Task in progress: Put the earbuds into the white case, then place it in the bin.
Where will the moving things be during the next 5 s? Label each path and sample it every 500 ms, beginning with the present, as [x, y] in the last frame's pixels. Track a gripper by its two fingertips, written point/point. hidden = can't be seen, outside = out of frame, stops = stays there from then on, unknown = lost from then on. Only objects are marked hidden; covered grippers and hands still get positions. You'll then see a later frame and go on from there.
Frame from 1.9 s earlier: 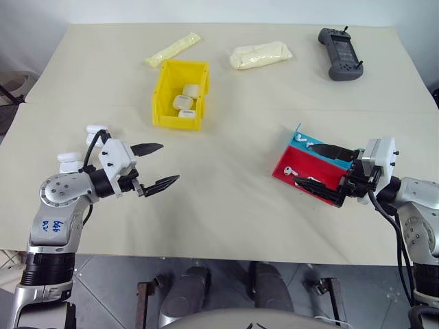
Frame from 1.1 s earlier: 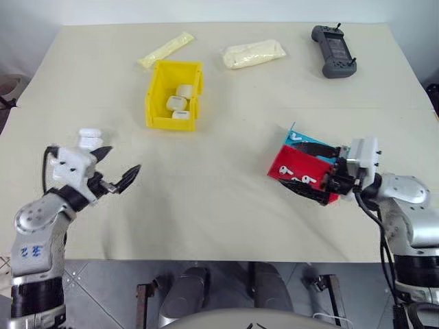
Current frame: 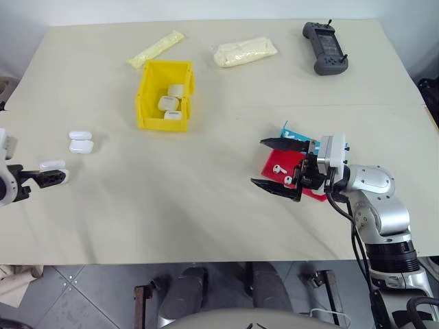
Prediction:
white earbud charging case: [54, 172] [54, 172] [61, 169] [84, 163] [140, 148] [219, 142] [259, 150] [263, 163] [266, 168] stops
yellow plastic bin: [165, 95] [165, 95] [166, 95] [167, 95] [173, 95] stops
left gripper: [55, 175]/[66, 175] [67, 175]/[81, 177] [67, 174]/[79, 176] [86, 167]/[100, 172] [136, 147]/[157, 161] [212, 136]/[233, 161] [253, 142]/[270, 172] [258, 154]/[273, 186] [261, 159]/[276, 191] stops
right gripper: [260, 142]/[250, 180] [259, 141]/[248, 178] [260, 143]/[249, 180] [267, 145]/[255, 181] [283, 147]/[270, 181] [326, 163]/[305, 194] [350, 176]/[329, 206] [334, 174]/[322, 204] [318, 168]/[310, 197] [318, 167]/[311, 191] [314, 168]/[307, 189]

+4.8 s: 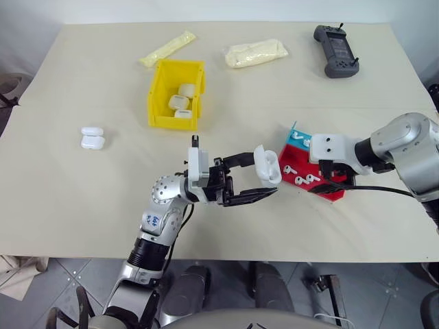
white earbud charging case: [268, 167] [267, 166] [266, 165] [263, 166] [260, 164] [258, 164] [257, 164] [256, 164] [257, 163] [252, 162] [240, 161]
white earbud: [312, 178] [312, 178] [311, 177] [309, 173] [303, 150] [281, 134] [268, 142] [263, 150] [261, 154] [256, 155] [243, 154]
left gripper: [262, 158]/[278, 189] [261, 157]/[277, 188] [260, 157]/[276, 187] [258, 157]/[272, 188] [255, 156]/[268, 187] [254, 156]/[266, 186] [253, 157]/[265, 186] [253, 157]/[265, 186] [253, 156]/[266, 185] [248, 155]/[262, 184] [236, 154]/[249, 181]
right gripper: [316, 168]/[307, 191] [311, 169]/[308, 186] [308, 170]/[307, 181] [308, 168]/[306, 178] [302, 145]/[297, 155] [279, 130]/[273, 140] [266, 136]/[260, 147] [262, 140]/[257, 154] [270, 138]/[262, 160] [321, 144]/[304, 172] [380, 164]/[354, 186]

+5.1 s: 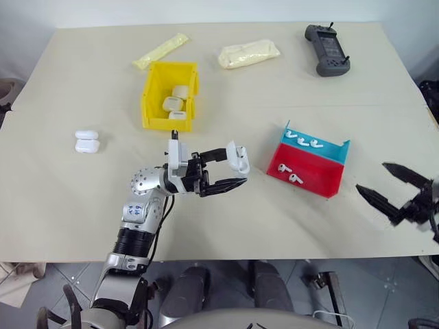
white earbud charging case: [238, 160] [247, 160] [248, 158] [250, 159] [250, 159] [248, 159] [248, 157] [251, 154] stops
white earbud: [241, 152] [250, 153] [250, 151] [252, 151] [252, 151] [250, 151] [250, 149] [253, 146] stops
white earbud: [316, 144] [320, 145] [318, 146] [314, 145] [311, 144] [313, 138] [312, 134] [291, 142] [276, 148] [261, 153] [261, 156]
left gripper: [235, 153]/[248, 180] [244, 154]/[257, 181] [244, 152]/[259, 178] [245, 152]/[260, 179] [245, 152]/[260, 179] [244, 153]/[258, 179] [244, 150]/[258, 177] [247, 147]/[261, 174] stops
right gripper: [382, 163]/[356, 185] [346, 119]/[332, 145] [315, 130]/[313, 153] [313, 135]/[313, 150] [311, 138]/[310, 148] [312, 132]/[310, 142] [312, 129]/[308, 138] [292, 139]/[285, 149] [276, 144]/[270, 154] [261, 150]/[254, 159] [263, 150]/[257, 167]

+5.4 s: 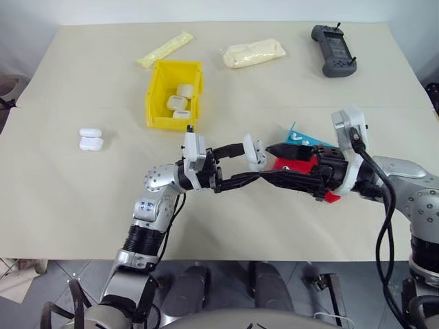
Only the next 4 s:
white earbud charging case: [255, 153] [250, 162] [244, 173] [240, 171] [212, 149] [165, 107] [170, 87] [170, 87] [174, 89]
yellow plastic bin: [174, 95] [173, 95] [171, 95] [172, 95] [172, 95] [174, 95] [174, 95] [170, 95] [165, 94]
left gripper: [250, 147]/[263, 173] [247, 154]/[256, 180] [242, 163]/[246, 188] [237, 161]/[243, 186] [206, 143]/[219, 164] [155, 108]/[179, 118] [161, 90]/[185, 99] [158, 86]/[182, 93] [146, 79]/[171, 95]
right gripper: [265, 149]/[260, 174] [264, 158]/[260, 172] [247, 168]/[246, 171] [264, 169]/[262, 175] [288, 160]/[279, 174] [302, 143]/[282, 172] stops

